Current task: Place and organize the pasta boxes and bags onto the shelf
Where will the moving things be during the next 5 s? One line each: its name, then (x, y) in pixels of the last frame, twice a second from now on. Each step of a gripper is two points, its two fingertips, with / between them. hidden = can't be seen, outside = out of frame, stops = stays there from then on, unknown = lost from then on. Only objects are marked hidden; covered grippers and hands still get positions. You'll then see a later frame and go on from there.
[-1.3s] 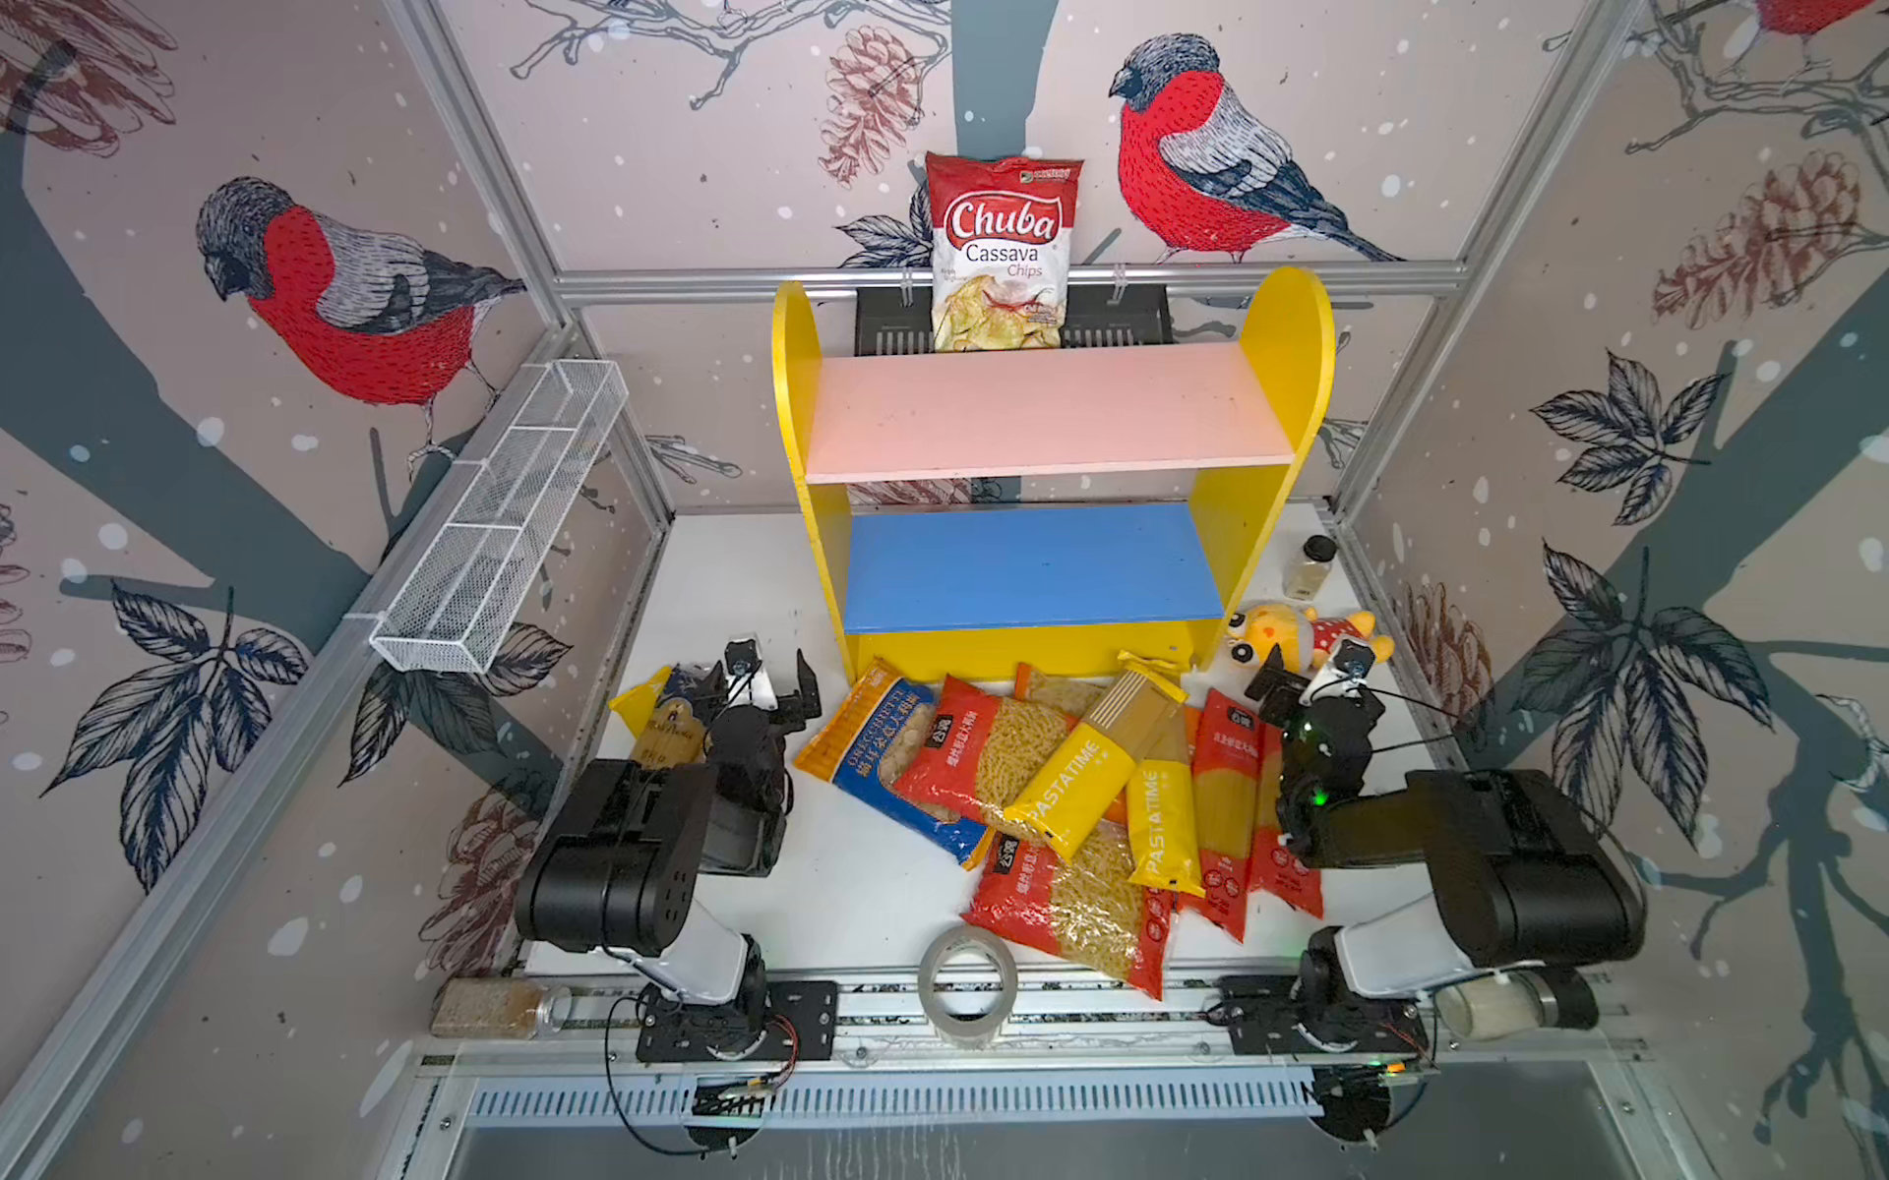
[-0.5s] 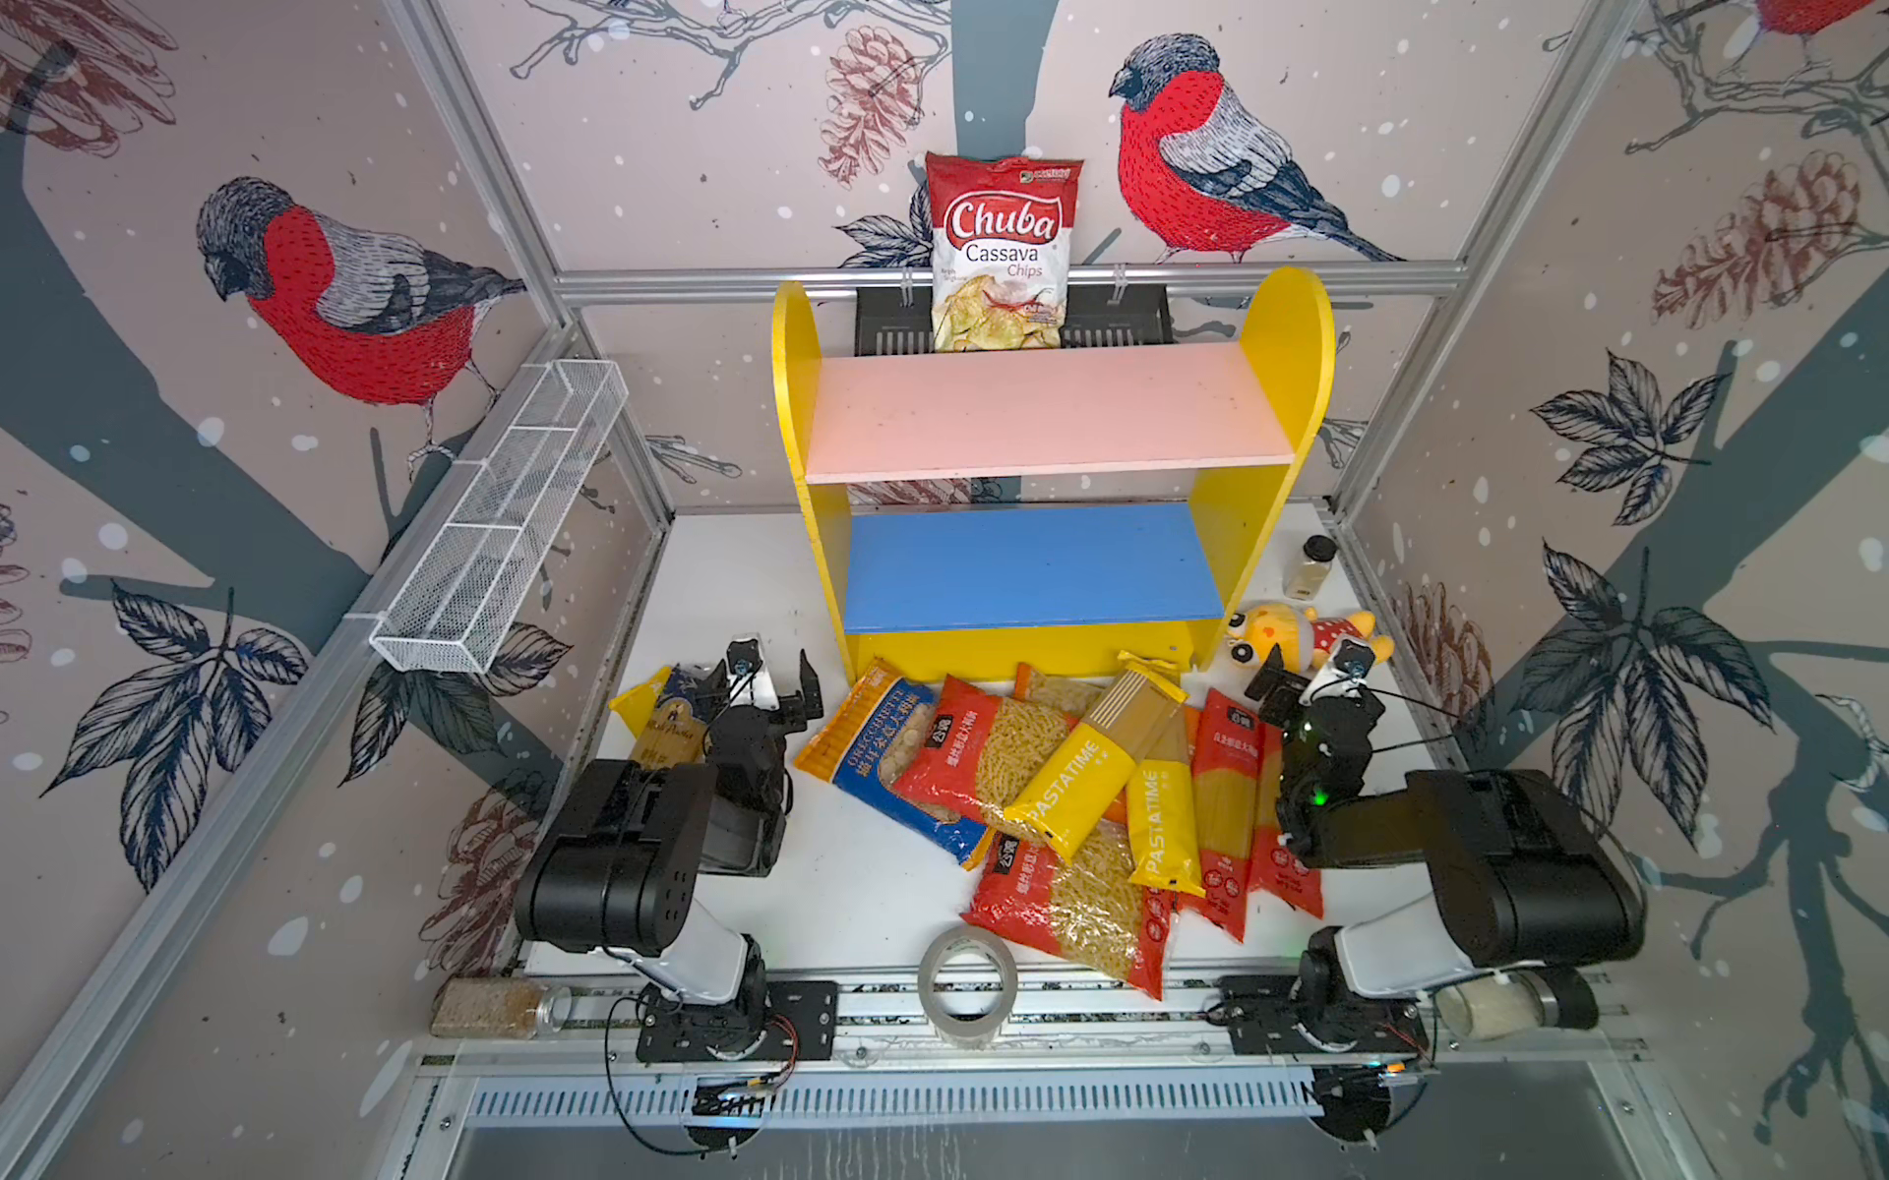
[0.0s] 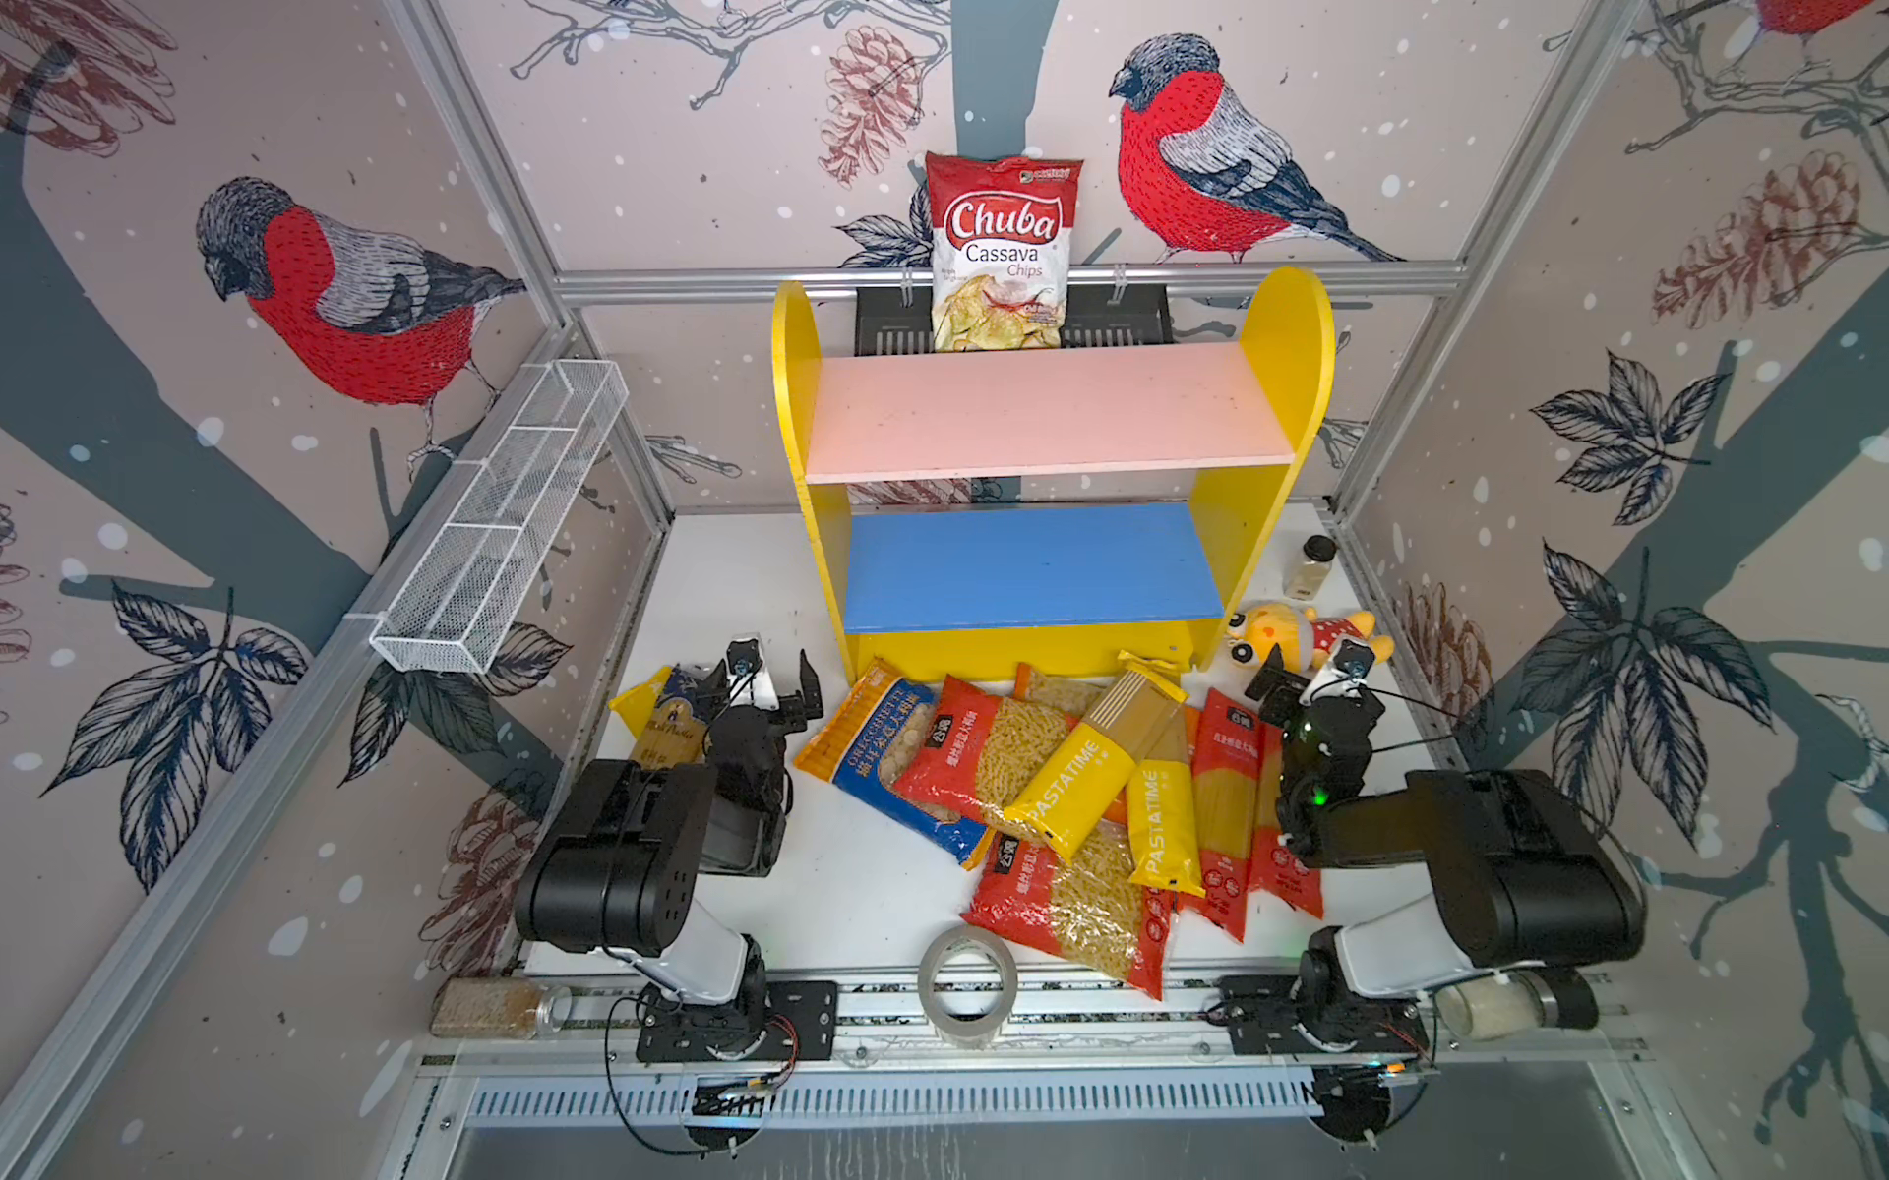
yellow spaghetti bag: (1092, 761) (1092, 761) (1092, 761) (1092, 761) (1092, 761) (1089, 761) (1088, 755) (1090, 745) (1077, 724) (1043, 697) (1023, 676)
robot's left gripper: (726, 663)/(800, 655) (723, 664)/(796, 655) (711, 635)/(790, 616) (770, 632)/(816, 607) (946, 683)/(1007, 686) (1008, 715)/(1051, 720) (1042, 748)/(1058, 749) (1050, 746)/(1059, 746) (1000, 698)/(1035, 700) (1003, 678)/(1031, 678) (1015, 649)/(1024, 650)
robot's right gripper: (1276, 650)/(1349, 677) (1277, 650)/(1350, 677) (1280, 586)/(1354, 623) (1190, 632)/(1238, 660) (1111, 719)/(1153, 743) (1100, 752)/(1131, 783) (1095, 754)/(1113, 775) (1103, 749)/(1108, 754) (1091, 725)/(1092, 727) (1046, 701)/(1047, 701) (1036, 684)/(1037, 683)

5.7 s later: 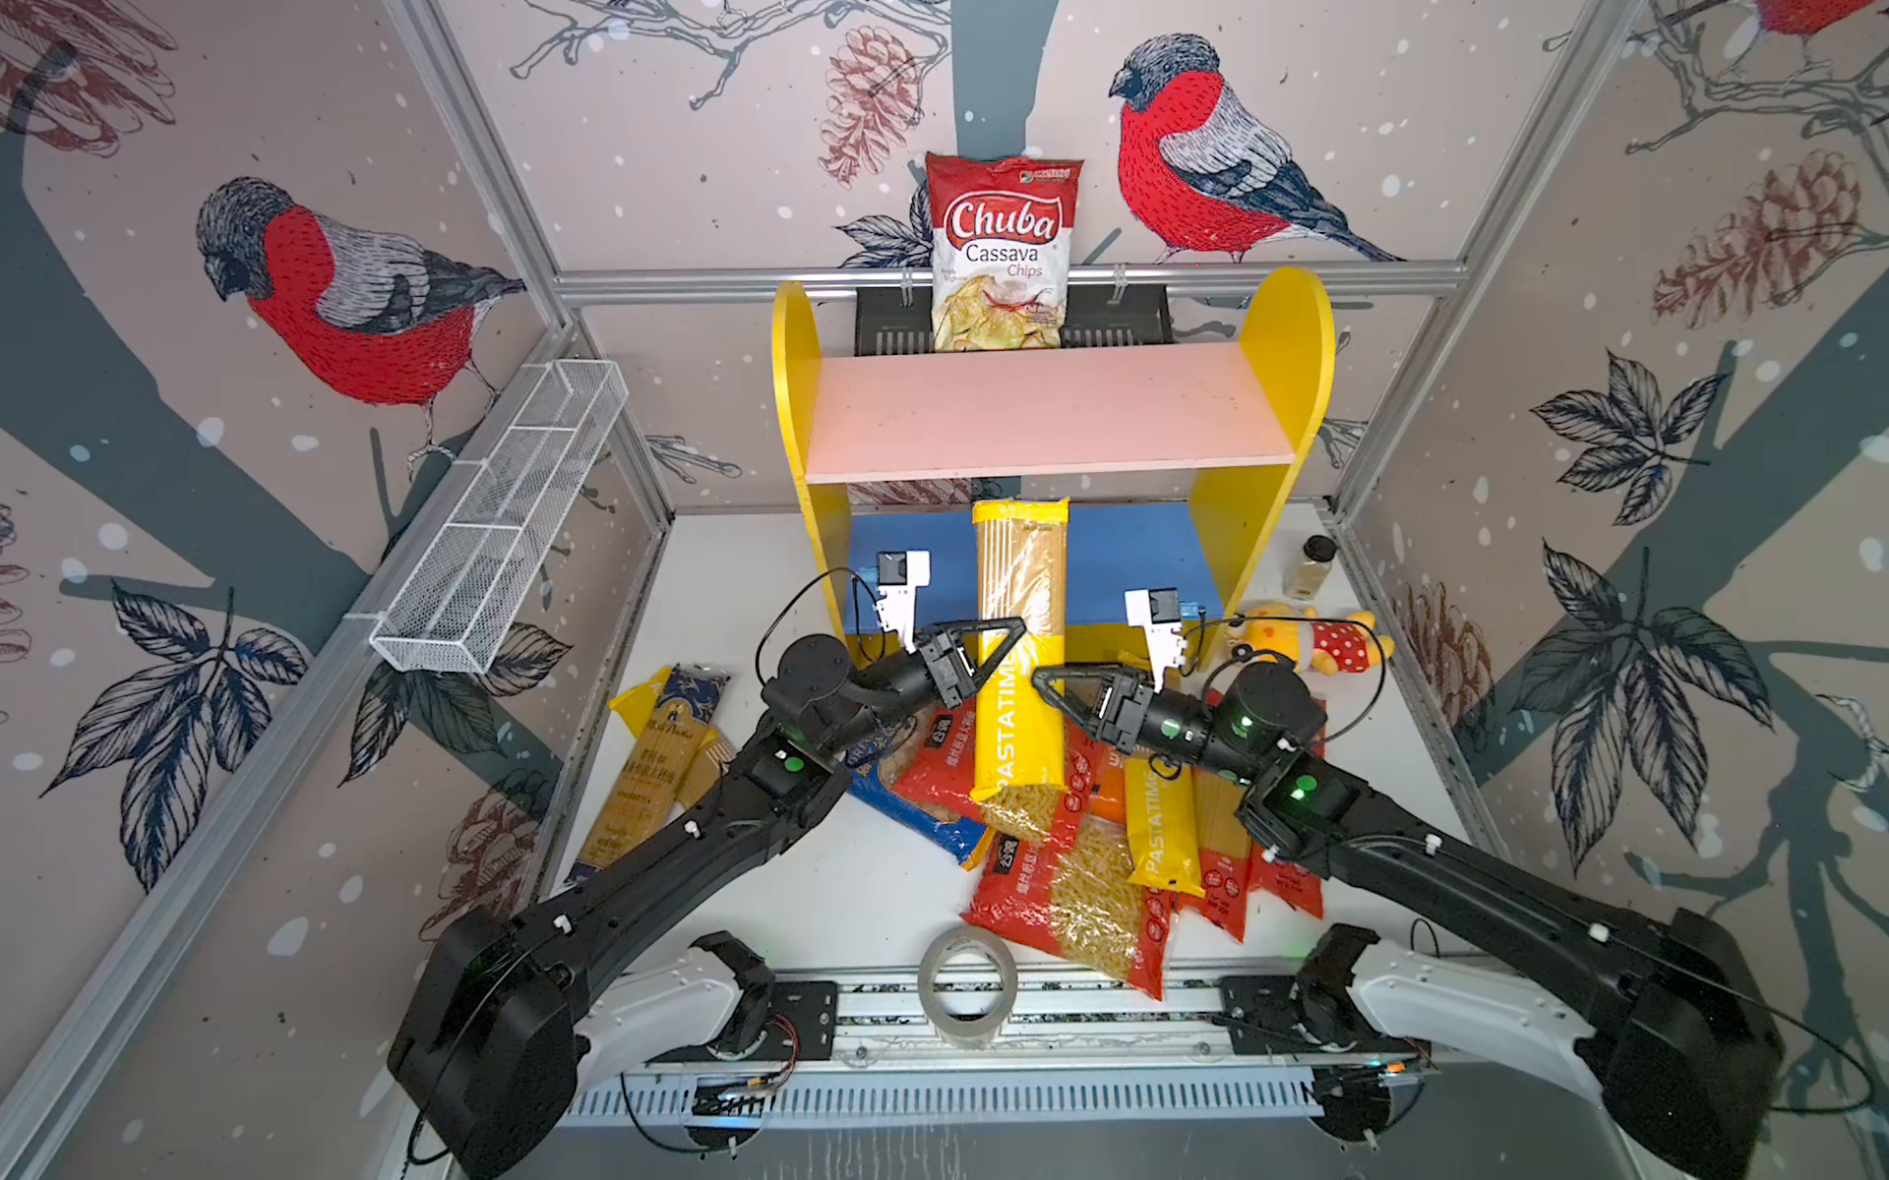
yellow spaghetti bag: (1021, 655) (1009, 540) (965, 505) (927, 422) (866, 408) (854, 415) stops
robot's left gripper: (1017, 620)/(1021, 621) (1004, 518)/(1010, 518) (966, 487)/(971, 485) (867, 482)/(886, 464) (767, 504)/(810, 479) (790, 516)/(831, 490) (785, 524)/(825, 500) (850, 588)/(897, 589) (1030, 724)/(1082, 740) (1098, 769)/(1144, 784) (1075, 755)/(1102, 758)
robot's right gripper: (1035, 676)/(1040, 670) (1021, 681)/(1023, 670) (997, 614)/(997, 612) (938, 499)/(938, 505) (867, 455)/(868, 467) (843, 476)/(845, 487) (829, 463)/(836, 488) (926, 588)/(941, 601) (1150, 690)/(1176, 709) (1154, 750)/(1183, 770) (1118, 749)/(1142, 760)

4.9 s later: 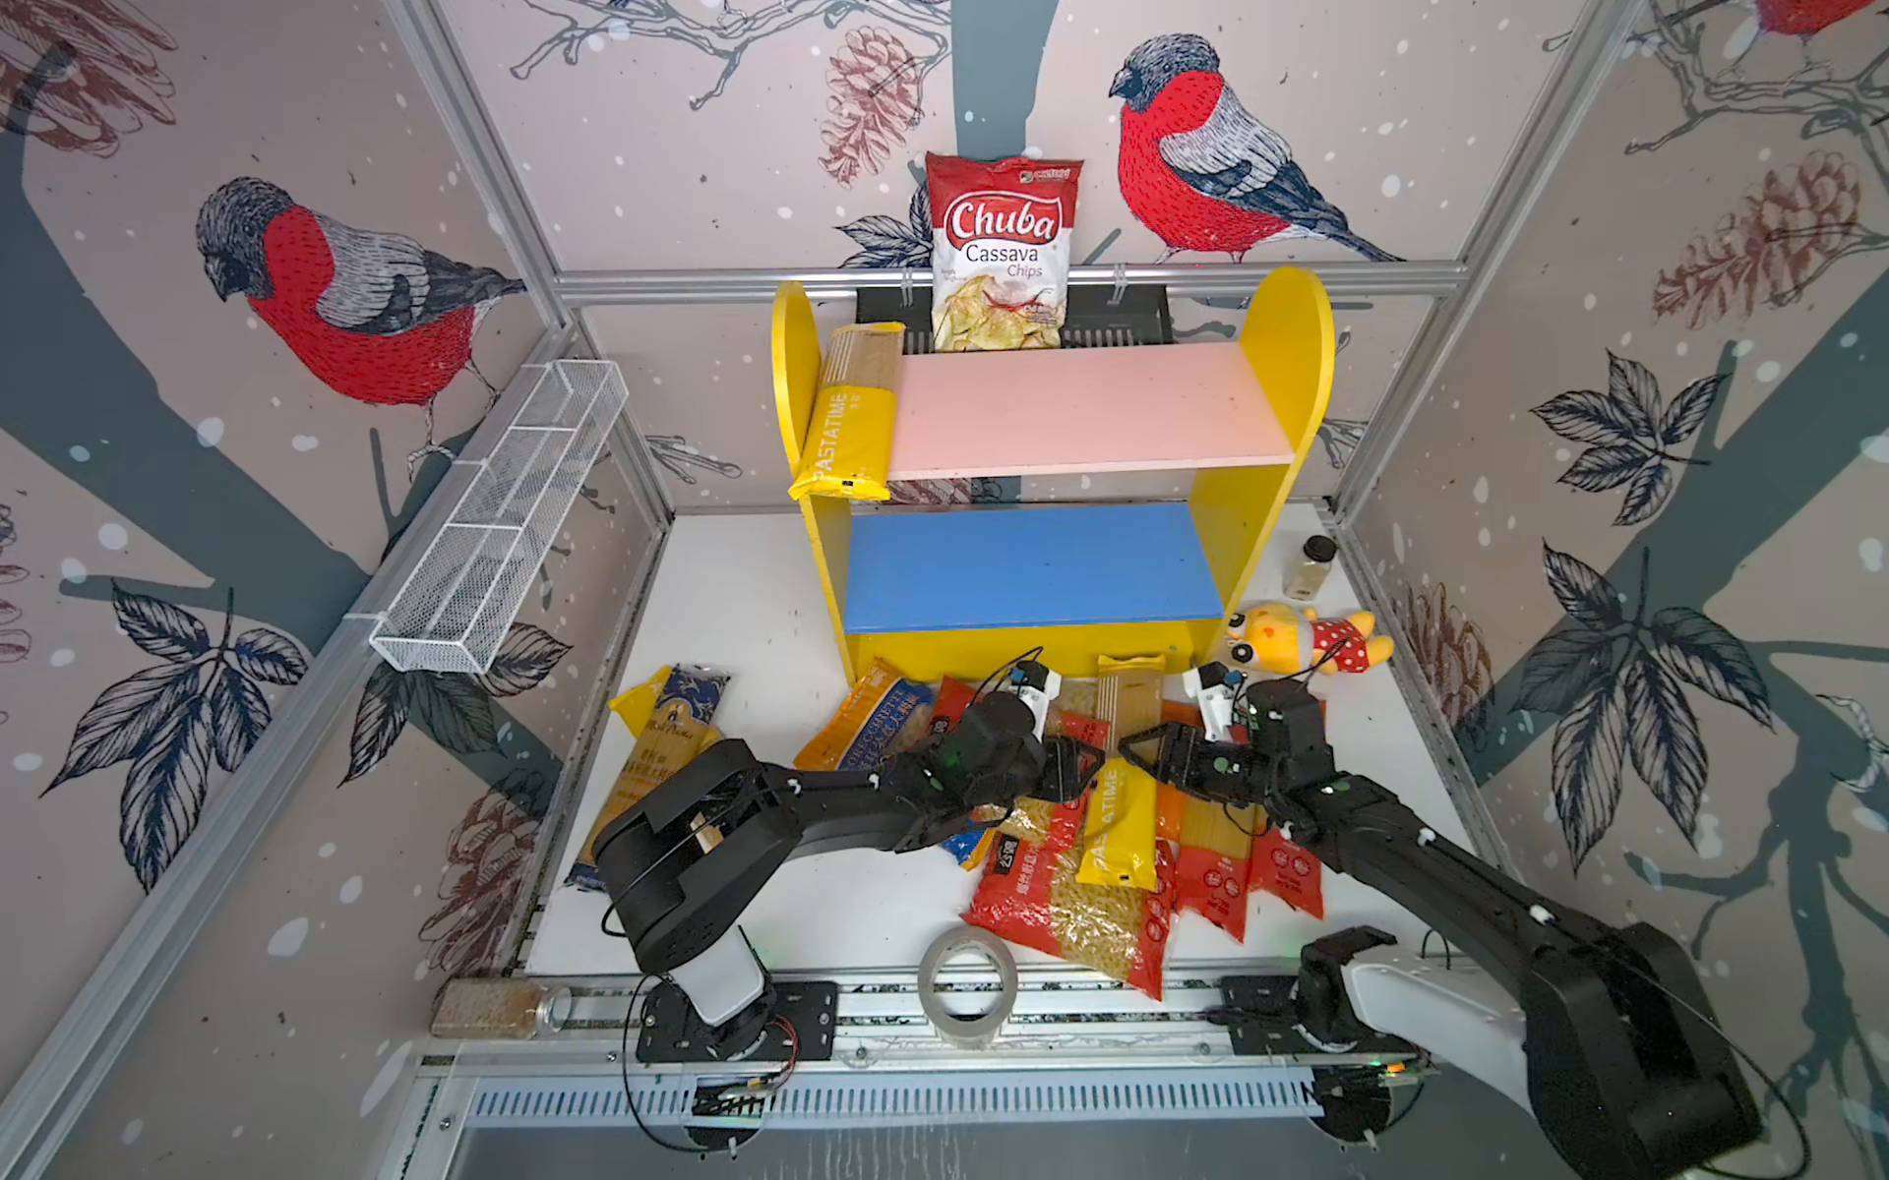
yellow spaghetti bag: (1125, 773) (1125, 776) (1135, 752) (1106, 734) (1065, 724) (1059, 668) (1057, 606) (1051, 545) (1043, 449) (998, 382) (939, 398)
robot's left gripper: (1076, 755)/(1104, 759) (1074, 754)/(1100, 757) (1057, 708)/(1084, 711) (1031, 700)/(1064, 703) (1044, 671)/(1060, 680) (1063, 639)/(1067, 642) (1053, 526)/(1058, 528) (1050, 507)/(1053, 507) (990, 423)/(1010, 416) (869, 472)/(909, 463) (794, 534)/(843, 525)
robot's right gripper: (1120, 746)/(1143, 757) (1125, 767)/(1139, 773) (1140, 745)/(1143, 746) (1120, 725)/(1122, 724) (1072, 725)/(1073, 723) (1083, 695)/(1086, 687) (1087, 726)/(1087, 704) (1084, 683)/(1084, 675) (1058, 570)/(1057, 568) (1016, 453)/(1015, 458) (934, 462)/(936, 470)

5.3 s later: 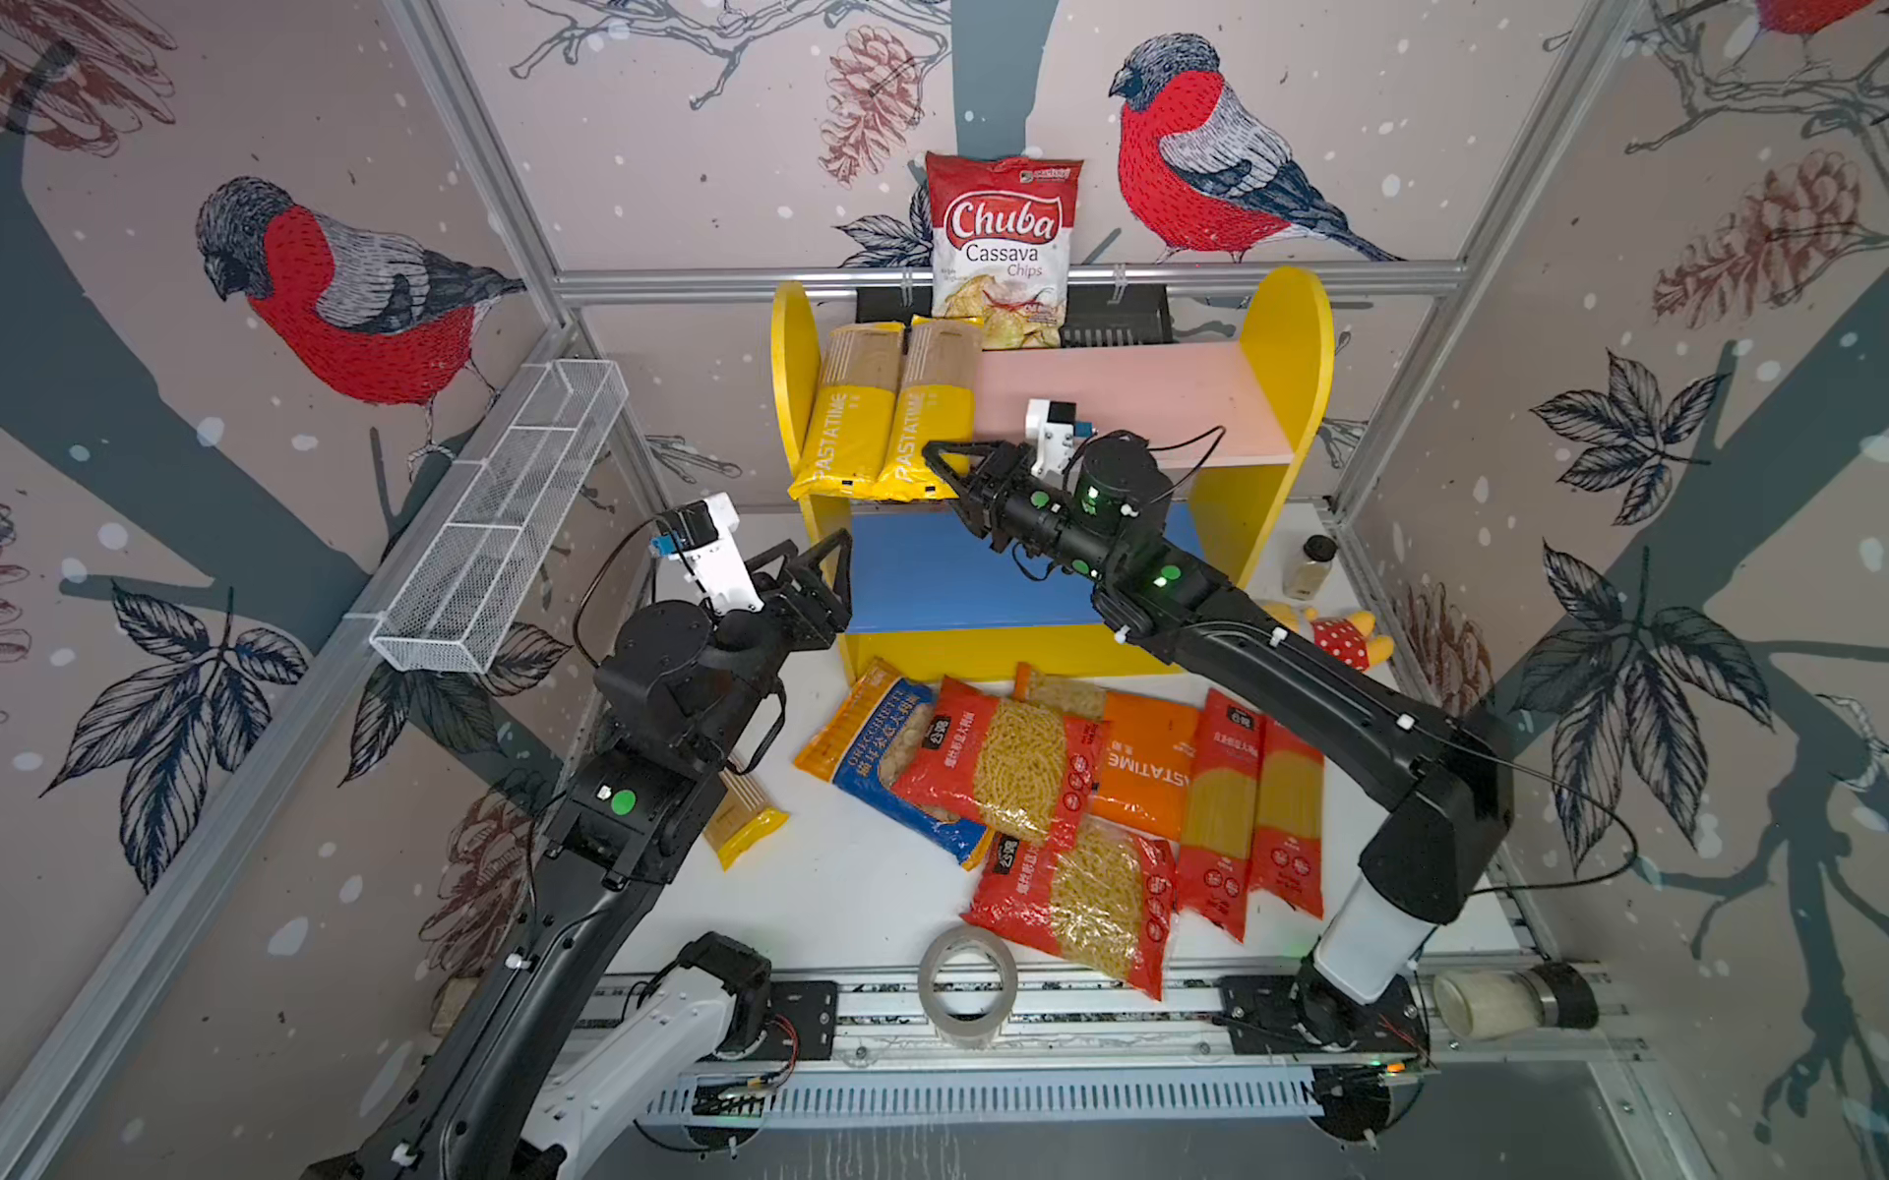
yellow spaghetti bag: (699, 767) (699, 767) (699, 767) (699, 767) (699, 767) (699, 767) (702, 766) (710, 762) (867, 755) (946, 754) (952, 755)
robot's left gripper: (796, 543)/(845, 534) (804, 556)/(853, 547) (807, 563)/(856, 554) (787, 649)/(836, 631) (754, 763)/(791, 724) (678, 780)/(705, 730) (666, 785)/(697, 735) (661, 763)/(695, 712) (721, 721)/(757, 679) (839, 743)/(876, 713) (891, 755)/(924, 731)
robot's right gripper: (925, 446)/(929, 463) (926, 440)/(931, 457) (932, 450)/(944, 480) (968, 550)/(986, 566) (887, 710)/(921, 700) (774, 808)/(809, 790) (742, 818)/(770, 807) (770, 795)/(771, 795) (918, 745)/(918, 744) (1039, 800)/(1040, 800) (1024, 787)/(1044, 788)

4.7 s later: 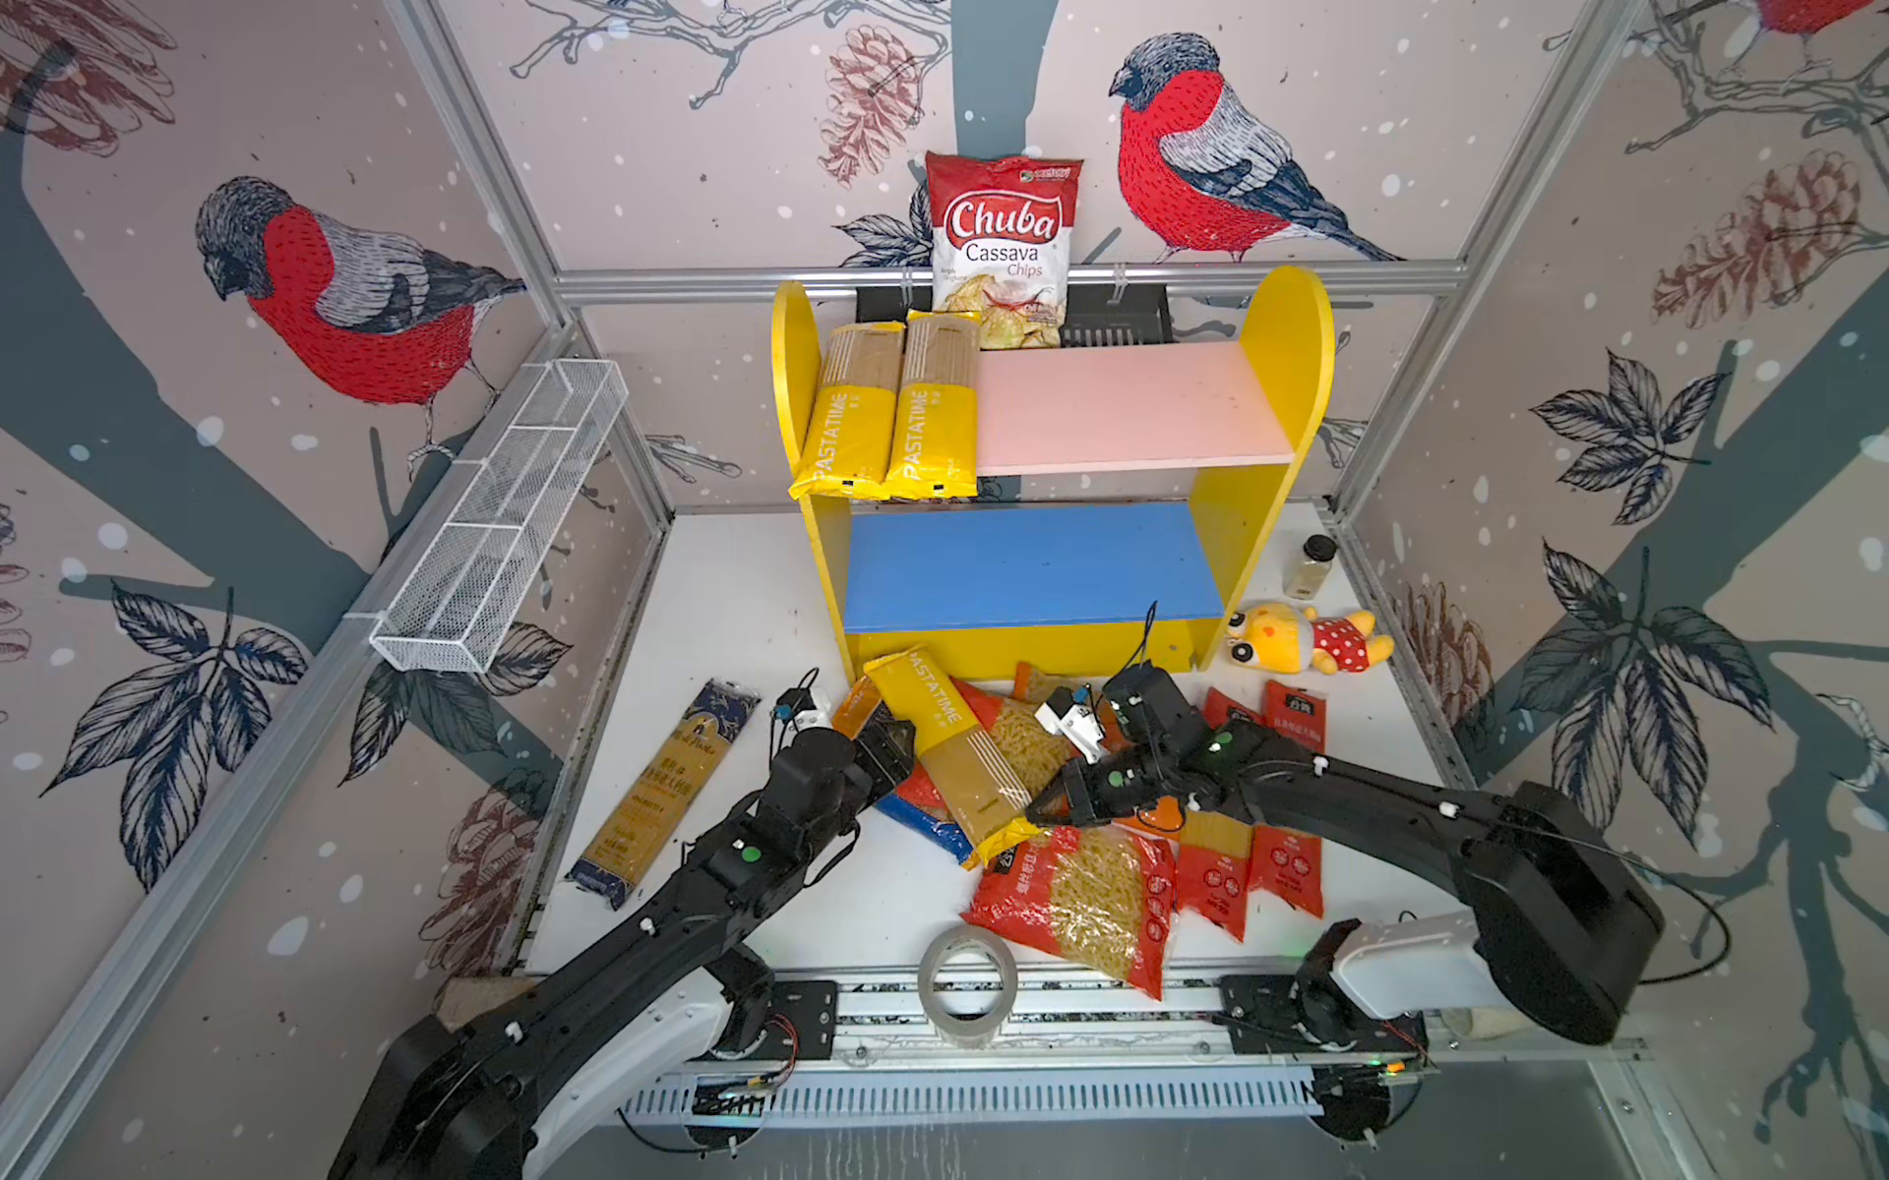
yellow spaghetti bag: (950, 755) (953, 755) (949, 755) (950, 755) (974, 748) (1015, 704) (1029, 639) (1037, 594) (1056, 571) (1045, 522) (1040, 474)
robot's left gripper: (875, 754)/(911, 727) (902, 753)/(930, 732) (910, 761)/(927, 748) (918, 755)/(923, 751) (888, 728)/(902, 716) (930, 685)/(957, 685) (996, 631)/(1027, 652) (1034, 583)/(1056, 601) (1061, 565)/(1069, 572) (1035, 497)/(1043, 499) (1045, 469)/(1052, 470)
robot's right gripper: (1028, 818)/(1030, 818) (1006, 768)/(1027, 771) (966, 773)/(984, 774) (953, 784)/(962, 787) (983, 778)/(988, 779) (1030, 761)/(1032, 756) (1044, 697)/(1045, 691) (1044, 662)/(1045, 655) (1052, 647)/(1055, 632) (1060, 660)/(1062, 640) (1059, 613)/(1059, 610)

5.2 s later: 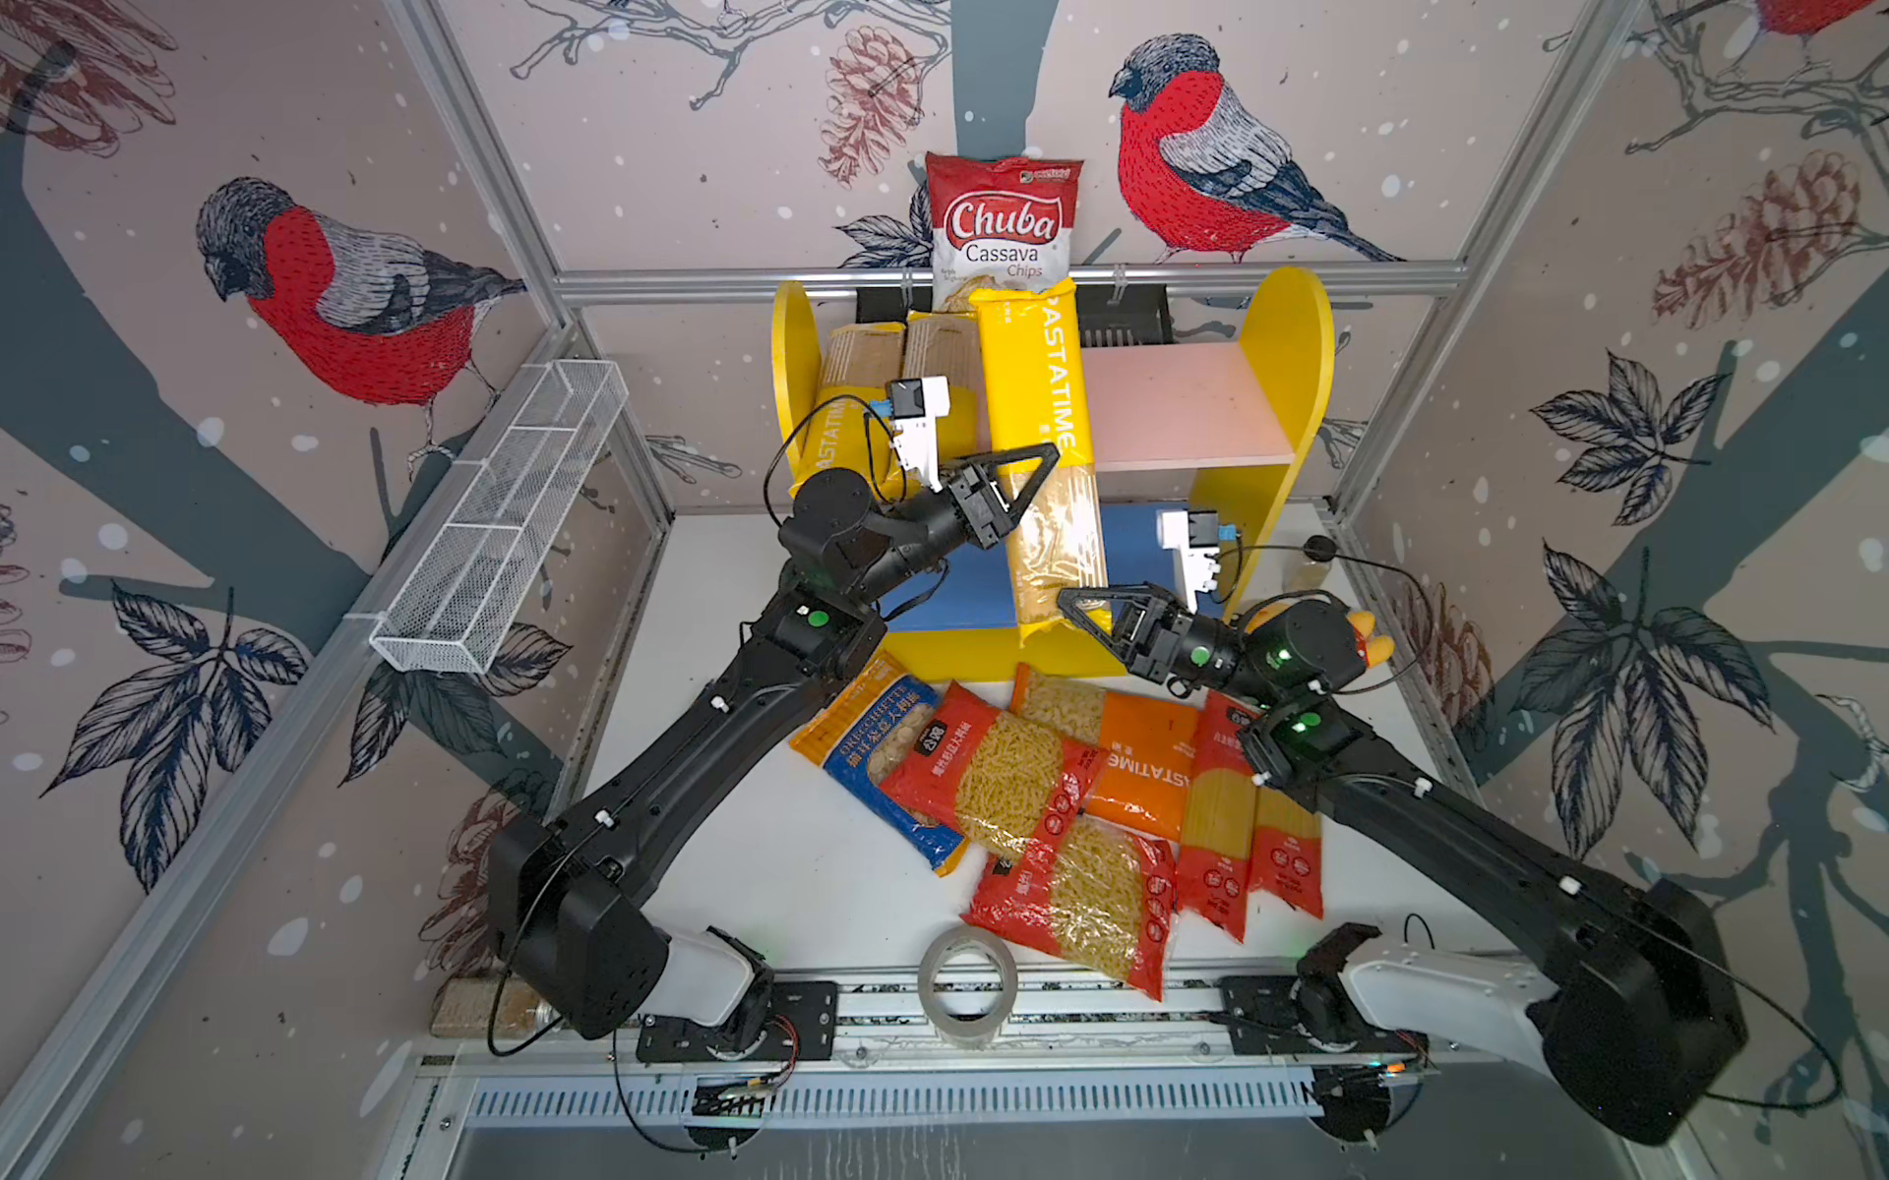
yellow spaghetti bag: (1042, 460) (1069, 375) (1046, 387) (1022, 398) stops
red macaroni bag: (989, 773) (989, 773) (989, 773) (989, 773) (989, 773) (989, 773) (989, 773) (991, 774) (980, 780) (958, 791) (953, 791)
robot's left gripper: (1040, 448)/(1053, 449) (971, 475)/(1001, 474) (884, 551)/(924, 549) (884, 568)/(924, 565) (883, 581)/(923, 578) (871, 606)/(913, 602) (837, 673)/(876, 661) (910, 732)/(945, 720) (917, 727)/(952, 715) (927, 726)/(963, 716) (1023, 729)/(1063, 735)
robot's right gripper: (1063, 590)/(1062, 589) (1058, 475)/(1058, 478) (1028, 461)/(1029, 468) (1019, 449)/(1022, 464) (1017, 442)/(1021, 462) (1044, 491)/(1053, 512) (1001, 650)/(1025, 654) (1046, 698)/(1081, 708) (1006, 742)/(1042, 749) (1013, 729)/(1047, 739) (1166, 730)/(1208, 751)

